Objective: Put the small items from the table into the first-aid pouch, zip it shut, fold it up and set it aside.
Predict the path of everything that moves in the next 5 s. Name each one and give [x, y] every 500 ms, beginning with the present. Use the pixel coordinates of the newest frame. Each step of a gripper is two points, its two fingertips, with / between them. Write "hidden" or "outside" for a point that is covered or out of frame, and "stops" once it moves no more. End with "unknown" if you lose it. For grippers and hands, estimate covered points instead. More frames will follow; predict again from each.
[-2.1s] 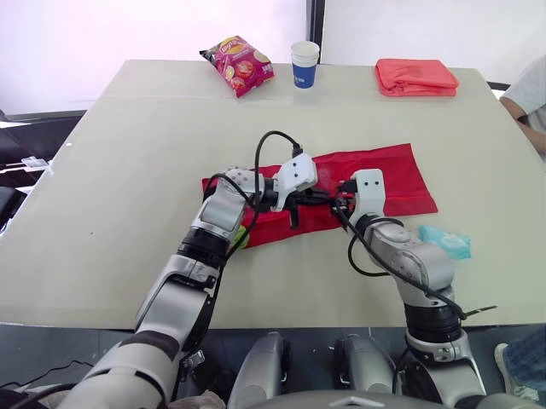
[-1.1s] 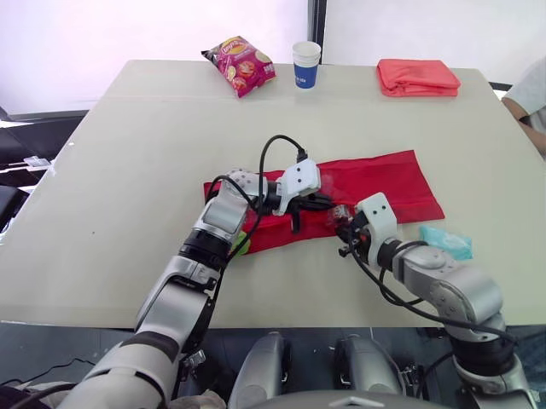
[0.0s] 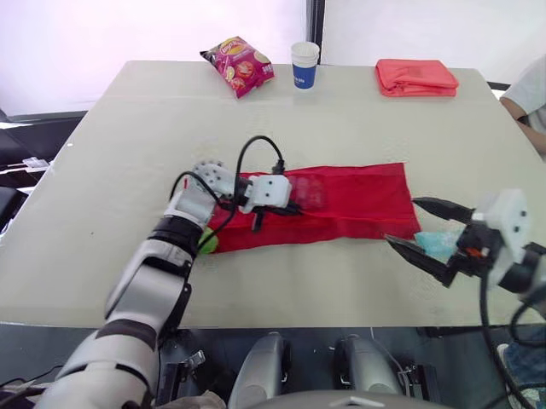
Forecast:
red first-aid pouch: [302, 207] [294, 188] [294, 188] [294, 188] [294, 188] [294, 189] [290, 191] [286, 194] [282, 196] stops
small clear packet: [317, 193] [310, 176] hidden hidden hidden hidden hidden hidden hidden hidden hidden
green donut zipper charm: [200, 239] [194, 210] [194, 209] [194, 209] [194, 209] [192, 208] [186, 206] [180, 204] [175, 201] stops
left gripper: [300, 208]/[301, 212] [311, 181]/[314, 193] [350, 173]/[361, 204] [353, 176]/[362, 204] [357, 178]/[363, 205] [359, 183]/[363, 206] [352, 195]/[355, 211] [345, 206]/[347, 216] [340, 214]/[340, 222] [341, 207]/[340, 230] [340, 201]/[340, 223]
right gripper: [384, 236]/[412, 199] [407, 242]/[439, 203] [416, 247]/[450, 206] [420, 247]/[454, 206] [424, 246]/[459, 206] [427, 246]/[463, 207] [426, 248]/[463, 209] stops

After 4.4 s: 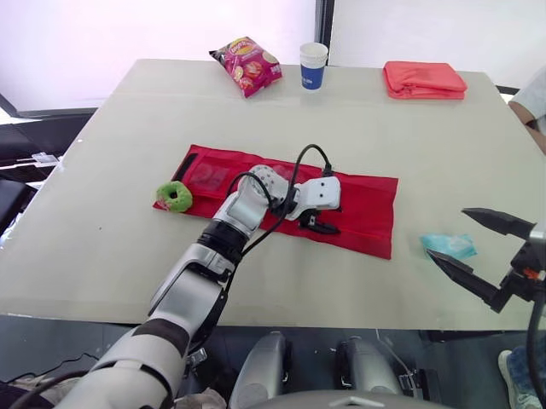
red first-aid pouch: [281, 199] [281, 194] [281, 194] [281, 194] [282, 193] [283, 194] [292, 196] [307, 199] [321, 203] [321, 201] [317, 200]
light blue packet: [449, 246] [448, 246] [449, 246] [450, 246] [448, 246] [450, 246] [450, 247] [451, 249] [453, 249] [436, 288] [434, 285]
green donut zipper charm: [174, 197] [174, 198] [174, 198] [175, 198] [175, 198] [177, 199] [183, 203] [198, 210] [211, 215] stops
left gripper: [341, 209]/[340, 232] [340, 201]/[340, 223] [340, 201]/[340, 223] [340, 200]/[340, 223] [343, 201]/[342, 218] [346, 210]/[346, 214] [356, 204]/[356, 209] [374, 210]/[374, 214] [386, 213]/[386, 216] [390, 208]/[390, 211] [385, 208]/[385, 211]
right gripper: [426, 249]/[462, 210] [425, 249]/[461, 210] [425, 248]/[461, 210] [425, 248]/[461, 209] [424, 251]/[458, 210] [423, 251]/[457, 211] [427, 270]/[455, 230] [439, 263]/[456, 236] [458, 256]/[466, 240] [415, 251]/[425, 238] [413, 277]/[437, 261]

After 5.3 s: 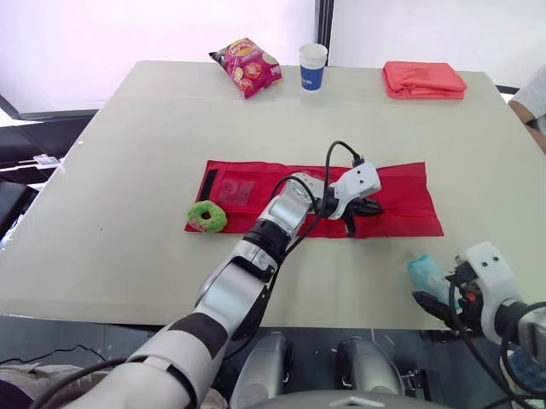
red first-aid pouch: [315, 199] [315, 200] [316, 200] [314, 200] [313, 203] [313, 205] [317, 209] [318, 210] [317, 210] [316, 210] [314, 213]
light blue packet: [433, 283] [416, 261] [392, 228] [382, 225] [385, 223] [387, 223] [389, 227] [389, 227] [390, 214] [391, 205] [390, 207]
left gripper: [382, 208]/[382, 211] [383, 209]/[383, 213] [385, 207]/[385, 210] [381, 208]/[381, 212] [382, 211]/[382, 215] [383, 215]/[383, 218] [386, 219]/[386, 222] [384, 219]/[384, 223] [383, 219]/[383, 223] [375, 214]/[377, 225] [357, 199]/[364, 228]
right gripper: [412, 293]/[444, 274] [409, 264]/[427, 255] [386, 231]/[404, 222] [377, 227]/[393, 218] [383, 238]/[397, 230] [389, 246]/[401, 239] [398, 241]/[404, 232] [383, 255]/[389, 250] [384, 241]/[390, 236] [395, 231]/[408, 223] [412, 237]/[443, 228]

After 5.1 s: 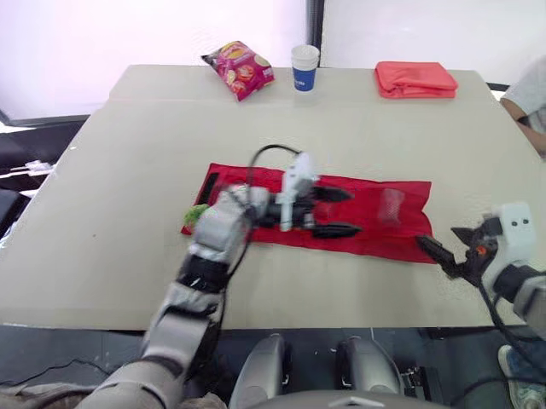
red first-aid pouch: [313, 213] [313, 214] [339, 209] [389, 210] [420, 211] [425, 212] [429, 213] [432, 214] [433, 213] [432, 211] [432, 209]
small clear packet: [327, 204] [328, 204] [351, 199] [403, 199] [434, 199] [439, 200] [444, 200] [447, 201] [445, 200] stops
light blue packet: [390, 207] [390, 207] [412, 193] [463, 194] [494, 196] [498, 198] [503, 198] [505, 198] [505, 198] [503, 197] [501, 196]
green donut zipper charm: [203, 220] [203, 220] hidden hidden [320, 236] [326, 237] [333, 238] [336, 239] [340, 237] [356, 237] [376, 237]
left gripper: [353, 196]/[362, 229] [302, 209]/[310, 245] [300, 210]/[314, 245] [280, 205]/[296, 232] [273, 207]/[291, 224] [307, 209]/[316, 215] [331, 202]/[322, 210] [337, 194]/[323, 206] [345, 199]/[334, 206] [345, 203]/[338, 208] [344, 206]/[340, 210]
right gripper: [415, 238]/[450, 229] [416, 235]/[422, 241] [451, 214]/[455, 218] [493, 212]/[496, 217] [481, 219]/[495, 199] [424, 238]/[447, 193] [406, 245]/[428, 200] [400, 243]/[423, 198] [392, 246]/[413, 202] [383, 242]/[399, 211] [375, 236]/[385, 220]

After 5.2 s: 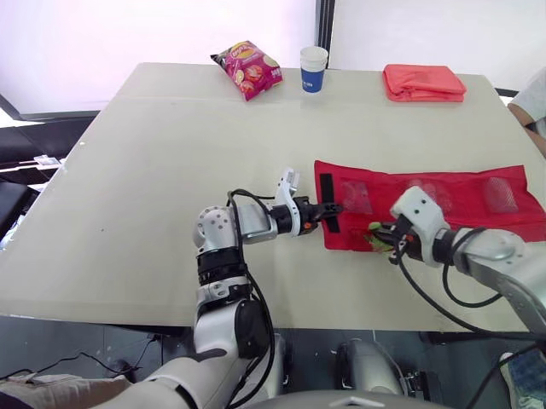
red first-aid pouch: [432, 208] [371, 199] [344, 194] [339, 196] [334, 196] [332, 195] [330, 193] [329, 191] [330, 190] [347, 188] [316, 194]
small clear packet: [442, 198] [388, 187] [355, 189] [351, 188] [348, 187] [346, 186] [345, 185] [344, 183] [344, 180] [355, 181] [354, 188]
light blue packet: [500, 195] [444, 186] [419, 191] [415, 192] [411, 192] [408, 188] [406, 185] [403, 179] [402, 175] [411, 164] hidden
green donut zipper charm: [384, 237] [503, 217] [517, 230] [492, 244] [473, 256] hidden hidden hidden [453, 216] [465, 203] [388, 194]
left gripper: [343, 207]/[340, 210] [282, 204]/[280, 208] [248, 190]/[247, 193] [285, 165]/[295, 183] [315, 148]/[334, 178] [316, 162]/[333, 194] [317, 175]/[332, 210] [318, 178]/[333, 213] [311, 177]/[327, 210] [305, 178]/[320, 211] [293, 188]/[308, 220]
right gripper: [372, 233]/[380, 224] [488, 223]/[492, 210] [503, 235]/[507, 217] [449, 241]/[462, 238] [408, 242]/[427, 253] [417, 225]/[427, 244] [426, 207]/[428, 235] [422, 191]/[424, 223] [410, 198]/[413, 210] [425, 192]/[429, 198] [370, 206]/[376, 196]

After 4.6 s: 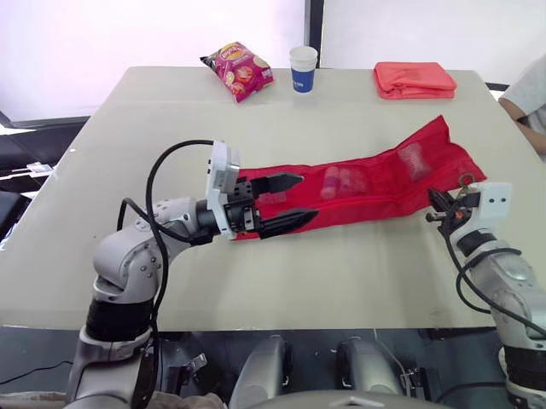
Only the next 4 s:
red first-aid pouch: [352, 188] [312, 195] [301, 197] [301, 198] [308, 197] [312, 198] [312, 199] [311, 197] [299, 186]
green donut zipper charm: [468, 200] [370, 208] [310, 248] [299, 246] [305, 246] [307, 246] [307, 247] [307, 246] [301, 244]
left gripper: [304, 178]/[319, 211] [288, 192]/[304, 224] [255, 213]/[271, 231] [224, 222]/[234, 224] [236, 213]/[233, 220] [249, 212]/[239, 229] [250, 211]/[240, 235] [253, 209]/[247, 224] [249, 186]/[245, 191]
right gripper: [429, 190]/[433, 195] [359, 215]/[368, 201] [337, 229]/[355, 198] [357, 210]/[373, 171] [364, 225]/[371, 172] [360, 229]/[367, 172] [354, 224]/[362, 168] [349, 219]/[357, 166] [344, 198]/[349, 175]

